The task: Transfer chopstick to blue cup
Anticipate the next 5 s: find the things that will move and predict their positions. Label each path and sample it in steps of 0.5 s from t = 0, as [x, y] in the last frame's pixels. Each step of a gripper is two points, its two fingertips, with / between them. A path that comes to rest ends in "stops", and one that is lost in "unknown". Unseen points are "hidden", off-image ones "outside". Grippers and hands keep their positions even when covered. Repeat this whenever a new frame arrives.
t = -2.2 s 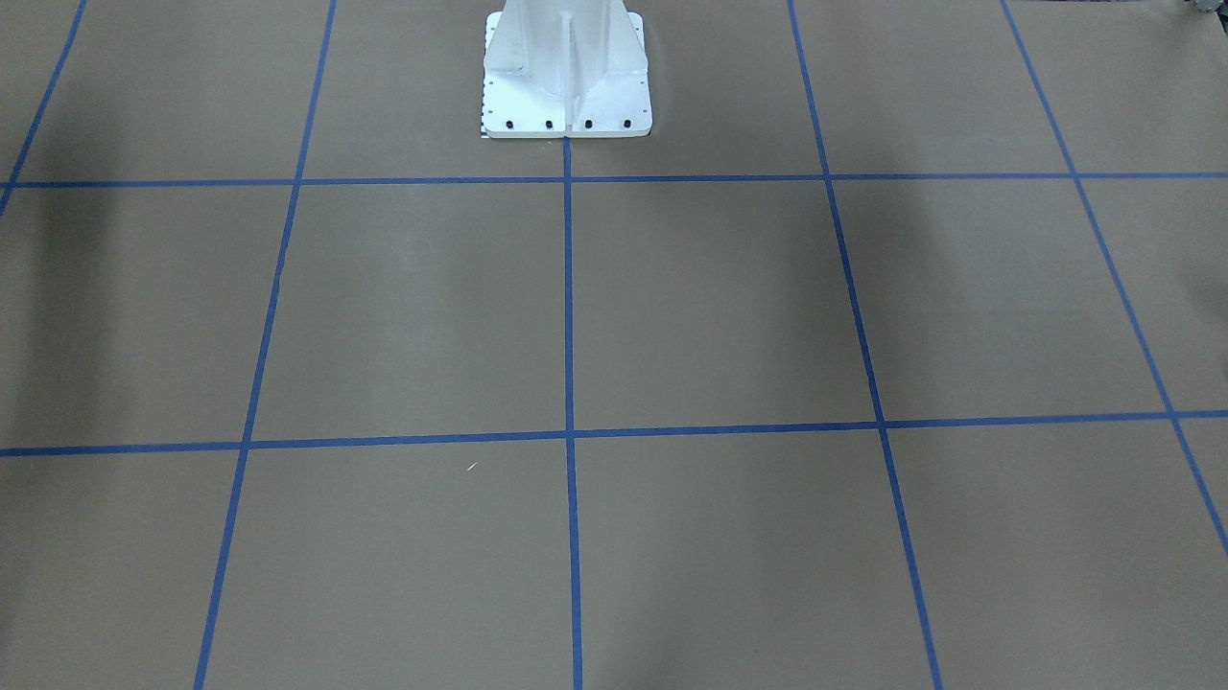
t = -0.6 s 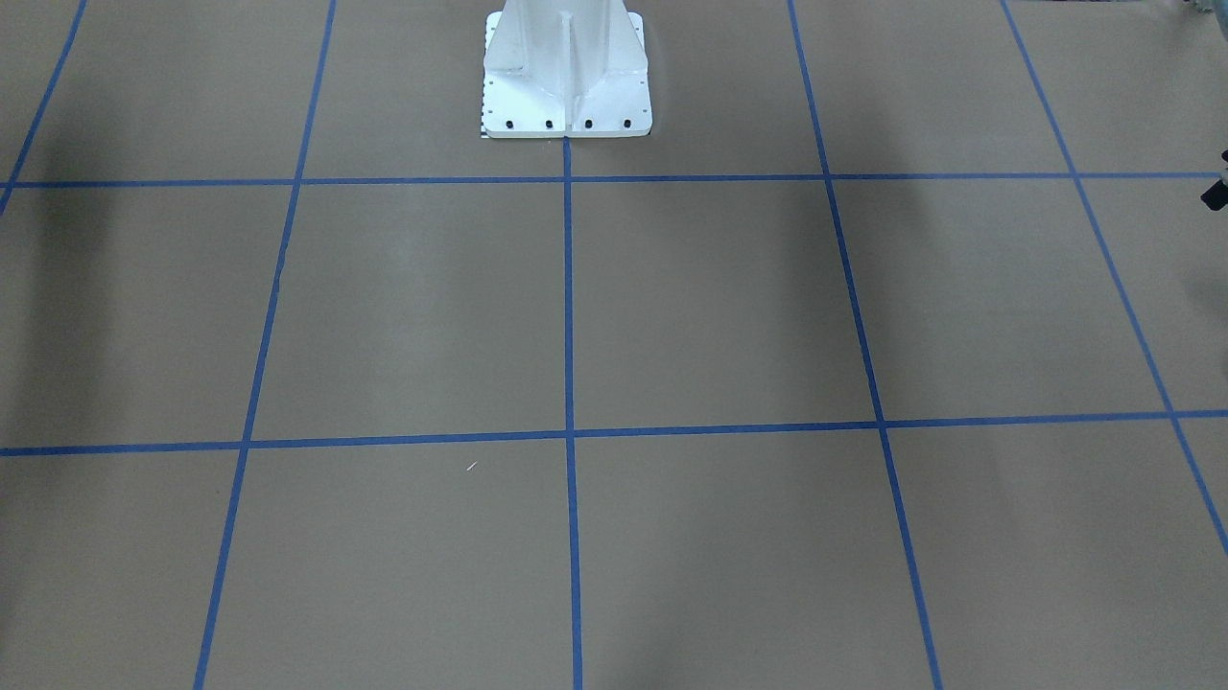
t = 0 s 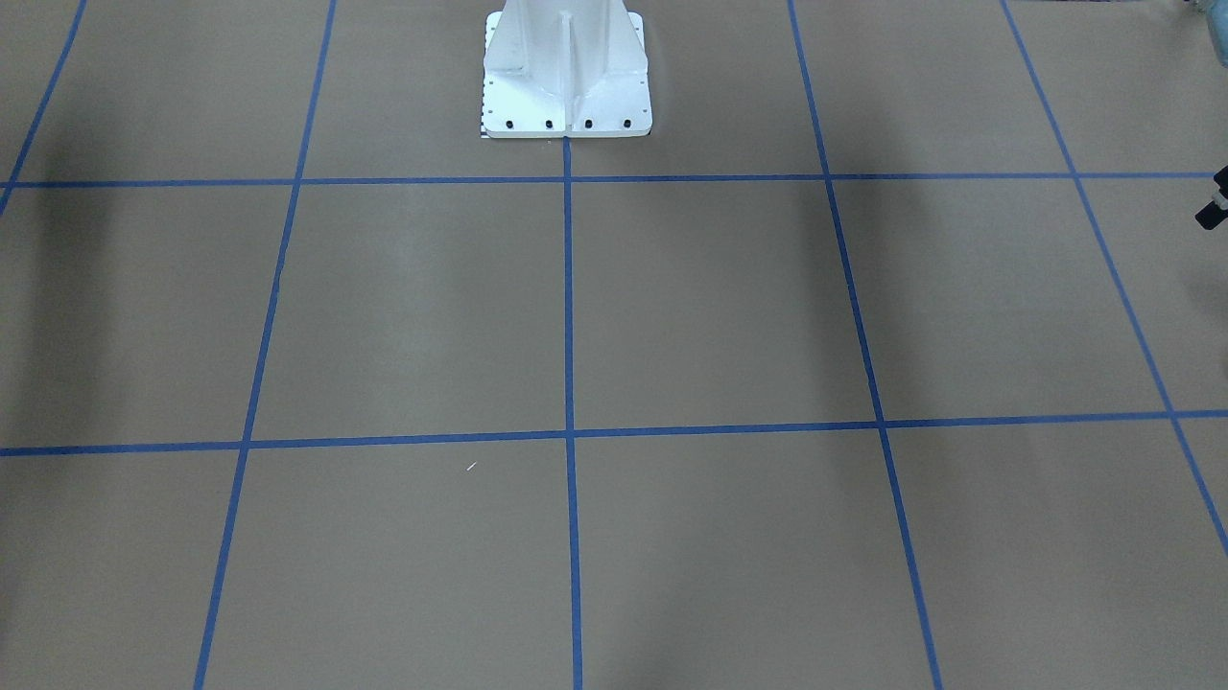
robot's left gripper: outside/[1202, 228] outside outside outside outside outside outside outside outside outside [1009, 327]/[1006, 328]

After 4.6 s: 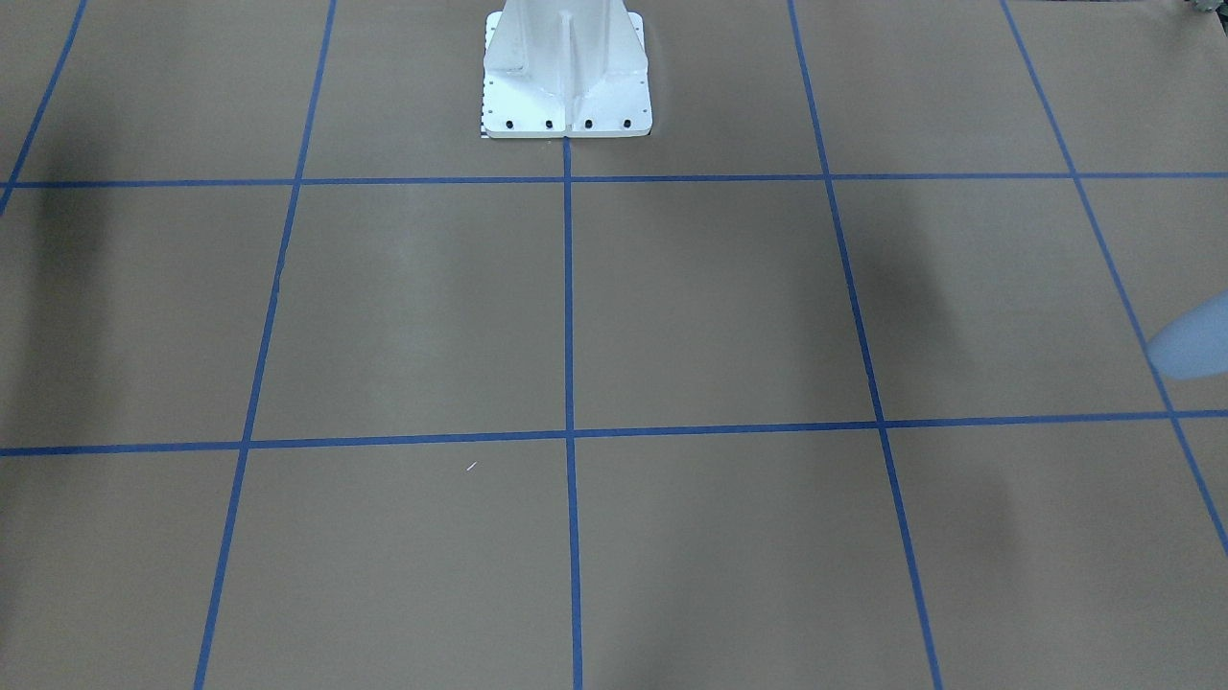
blue cup: hidden hidden [593, 351] [585, 349] [570, 346] stops
robot's left gripper: outside [968, 326]/[965, 327] [672, 323]/[669, 323] [607, 330]/[604, 331] [599, 326]/[596, 327] [603, 324]/[591, 325] [643, 307]/[574, 313] [751, 302]/[679, 309] [789, 320]/[717, 329] [795, 326]/[724, 338] [795, 327]/[724, 338]

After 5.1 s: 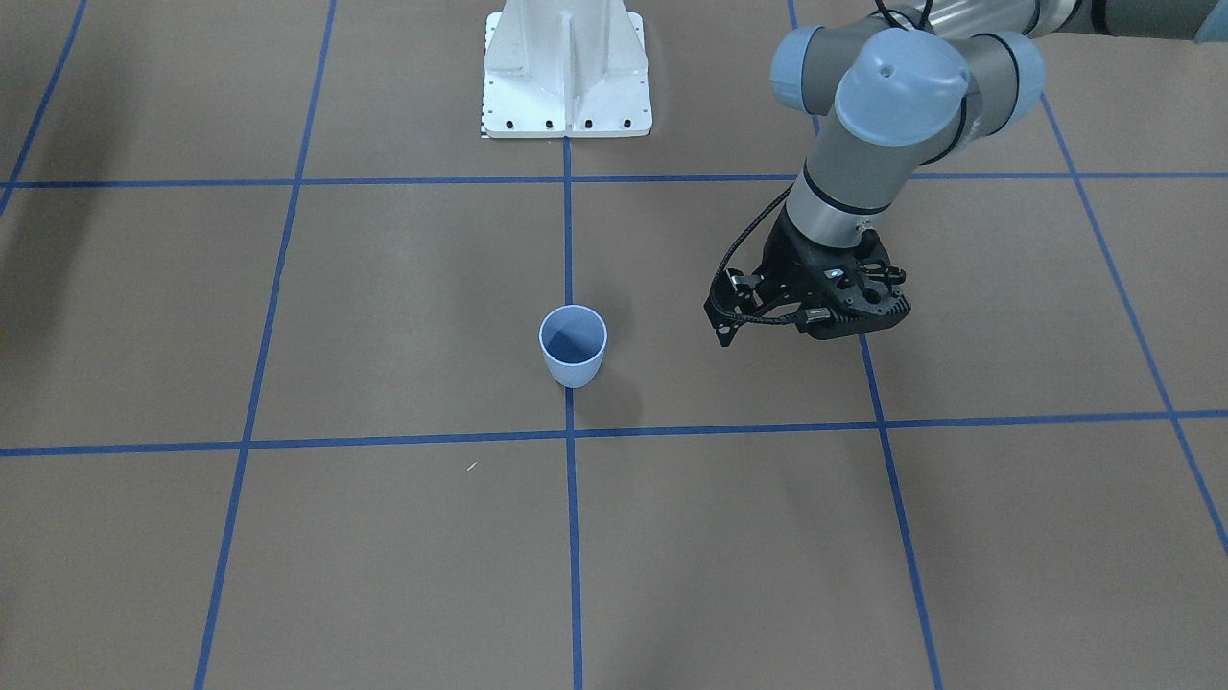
pink chopstick: hidden hidden hidden hidden hidden hidden hidden [10, 433] [128, 392] [343, 317] [498, 269]
robot's left gripper: [795, 327]/[724, 338] [793, 327]/[723, 339] [791, 336]/[721, 347] [790, 343]/[720, 355] [789, 345]/[719, 357] [788, 346]/[719, 358] [787, 351]/[718, 362] [790, 354]/[721, 362] [813, 355]/[745, 363] [826, 357]/[760, 363] [826, 358]/[760, 364]
robot's right gripper: outside outside outside outside outside outside outside outside [111, 258]/[103, 256] [374, 226]/[366, 224] [503, 197]/[494, 195]

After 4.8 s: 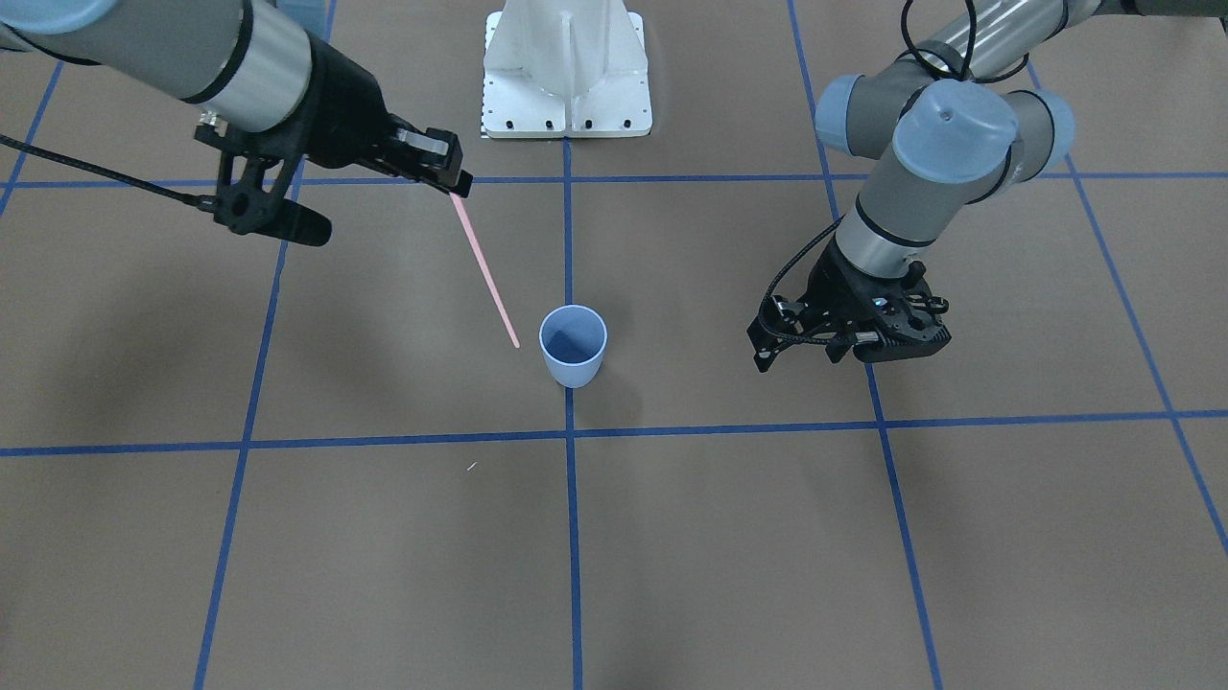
pink chopstick: [483, 268] [525, 271] [555, 279] [561, 298] [561, 307] [553, 302] stops
robot's left gripper: [826, 358]/[760, 364] [826, 358]/[760, 365] [826, 359]/[760, 366] [826, 360]/[760, 367] [826, 360]/[761, 368] [829, 362]/[763, 369] [854, 369]/[788, 375] [1025, 375]/[953, 373] [1170, 365]/[1094, 350] outside/[1169, 353] outside/[1176, 348]
robot's right gripper: [470, 198]/[461, 197] [535, 206]/[527, 204] [546, 217]/[538, 215] [556, 251]/[548, 249] [583, 262]/[540, 250] [512, 254]/[442, 235] [258, 298]/[198, 280] [78, 333]/[6, 323] outside outside outside

